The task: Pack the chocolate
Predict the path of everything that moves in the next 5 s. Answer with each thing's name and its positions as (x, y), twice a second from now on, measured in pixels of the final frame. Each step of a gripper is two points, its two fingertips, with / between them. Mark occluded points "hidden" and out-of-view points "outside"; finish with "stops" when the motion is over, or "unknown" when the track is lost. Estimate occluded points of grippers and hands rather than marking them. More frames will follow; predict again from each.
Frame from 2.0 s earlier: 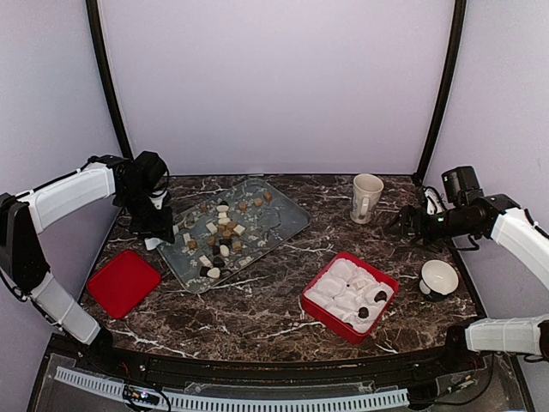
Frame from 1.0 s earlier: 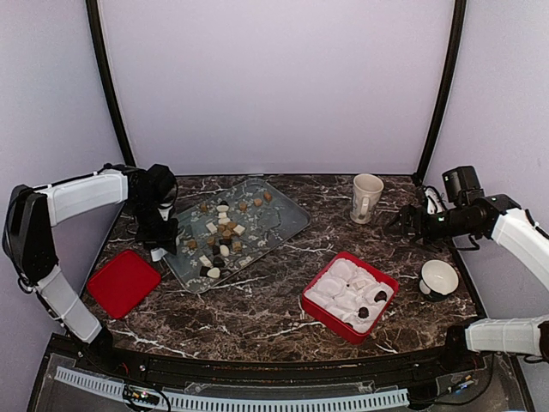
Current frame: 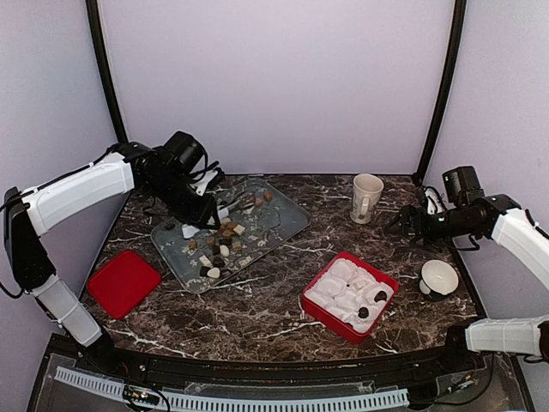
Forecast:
white-handled tongs: (219, 213) (286, 260) (310, 299) (315, 295) (310, 271) (244, 234) (198, 222) (190, 230) (190, 235) (186, 234) (184, 223)
white chocolate piece: (248, 203) (330, 257) (350, 297) (351, 304) stops
white chocolate piece: (212, 227) hidden hidden hidden hidden hidden (212, 227) (212, 227) (210, 227) (205, 224) (204, 212)
robot's left gripper: (210, 225)/(218, 227) (282, 274)/(288, 281) (295, 305)/(301, 313) (299, 300)/(306, 310) (294, 279)/(303, 290) (224, 223)/(236, 227) (183, 236)/(195, 238) (179, 240)/(192, 242) (177, 244)/(190, 245) (174, 244)/(186, 245) (175, 234)/(186, 235)

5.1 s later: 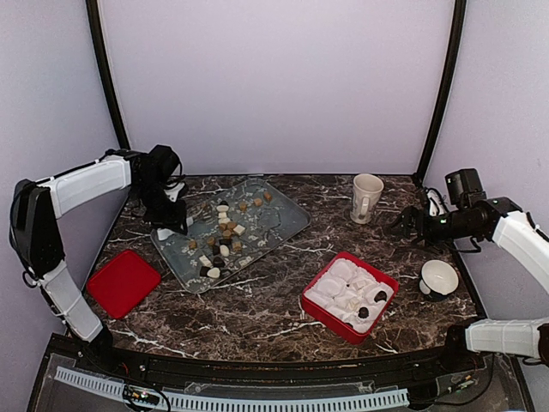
white-handled tongs: (184, 221) (225, 230) (278, 280) (294, 296) (299, 303) (301, 302) (303, 296) (258, 217) (179, 226) (169, 241) (172, 246)
white chocolate piece: (204, 210) (256, 220) (325, 276) (338, 293) (339, 303) (340, 312) stops
robot's left gripper: (175, 232)/(186, 233) (211, 239)/(221, 243) (261, 288)/(269, 295) (277, 306)/(286, 312) (282, 311)/(292, 317) (284, 309)/(295, 316) (285, 303)/(297, 310) (248, 230)/(261, 231) (164, 237)/(178, 235) (157, 252)/(171, 251) (161, 257)/(174, 258)

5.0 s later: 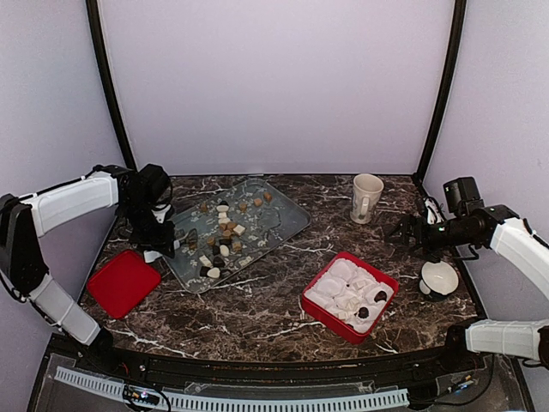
white-handled tongs: (172, 246) (172, 248) (199, 231) (238, 246) (260, 269) (281, 292) (271, 276) (233, 233) (180, 237) (183, 244) (188, 246)
light brown chocolate piece: (192, 245) (191, 243) (223, 221) (270, 234) (294, 262) (317, 290) (317, 303) stops
robot's left gripper: (160, 256)/(174, 257) (163, 258)/(173, 259) (183, 241)/(193, 243) (239, 266)/(248, 271) (267, 299)/(275, 307) (268, 299)/(276, 307) (265, 297)/(276, 308) (218, 236)/(230, 240) (169, 249)/(182, 251) (177, 253)/(189, 255) (179, 257)/(190, 258)

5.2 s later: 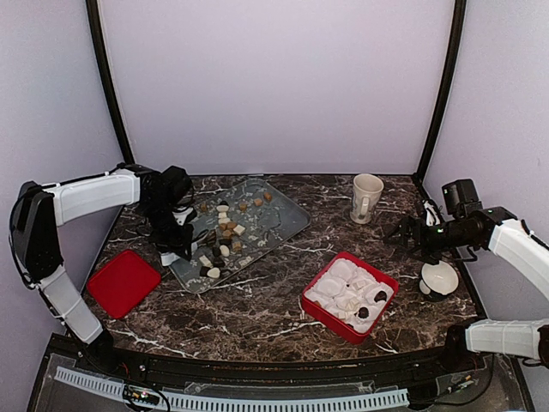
white-handled tongs: (190, 247) (189, 235) (236, 239) (280, 272) (292, 281) (295, 280) (287, 264) (228, 227) (207, 240) (208, 245) (209, 246)
light brown chocolate piece: (211, 239) (210, 228) (272, 228) (321, 267) (330, 279) stops
robot's left gripper: (179, 257)/(189, 259) (179, 245)/(189, 247) (228, 243)/(236, 247) (269, 281)/(275, 289) (281, 286)/(288, 294) (279, 282)/(287, 293) (271, 262)/(281, 272) (199, 229)/(211, 232) (195, 247)/(205, 252) (193, 247)/(201, 256) (196, 252)/(203, 259)

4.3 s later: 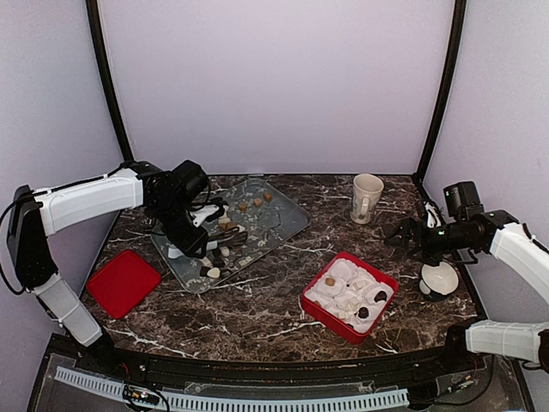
white-handled tongs: (208, 245) (209, 246) (210, 247) (241, 227) (298, 256) (312, 269) (312, 270) (258, 227) (239, 221) (268, 243) (300, 250)
light brown chocolate piece: (237, 245) (237, 245) (238, 244) (276, 216) (335, 250) (346, 267) (345, 271) stops
robot's left gripper: (194, 249)/(203, 256) (194, 249)/(203, 258) (198, 250)/(204, 257) (230, 234)/(237, 240) (296, 260)/(302, 268) (297, 272)/(303, 280) (297, 273)/(303, 282) (263, 239)/(271, 244) (212, 230)/(222, 232) (267, 257)/(276, 262) (290, 256)/(300, 262)

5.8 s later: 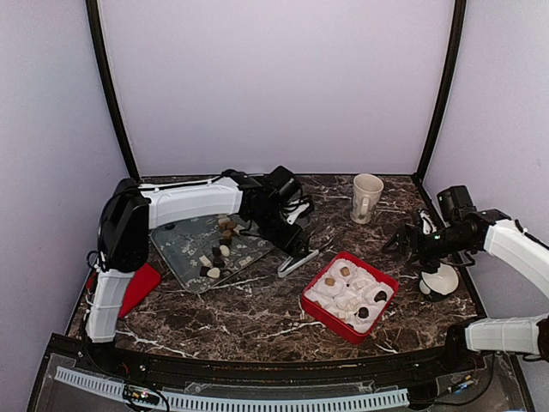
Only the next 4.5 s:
red box with paper cups: (349, 297) (349, 297) (341, 302) (326, 310) (313, 309) stops
white chocolate piece: (351, 305) (351, 305) (341, 309) (323, 317) (308, 315) stops
white chocolate piece: (341, 314) (341, 314) (327, 317) (304, 322) (286, 316) stops
light brown chocolate piece: (317, 303) (317, 303) (306, 304) (288, 305) (277, 297) stops
light brown chocolate piece: (329, 281) (329, 281) (325, 284) (315, 289) (309, 288) stops
light brown chocolate piece: (345, 271) (345, 271) (342, 277) (336, 285) (331, 288) stops
robot's left gripper: (285, 244)/(306, 257) (241, 278)/(262, 290) (262, 312)/(275, 319) (261, 305)/(274, 310) (254, 291)/(267, 294) (220, 267)/(245, 272) (142, 285)/(170, 289) (148, 279)/(166, 280) (157, 282)/(167, 281) (157, 283)/(164, 283)
robot's right gripper: (383, 250)/(406, 264) (371, 263)/(395, 276) (359, 275)/(382, 286) (341, 287)/(362, 300) (328, 291)/(349, 304) (334, 275)/(354, 287) (340, 248)/(359, 258) stops

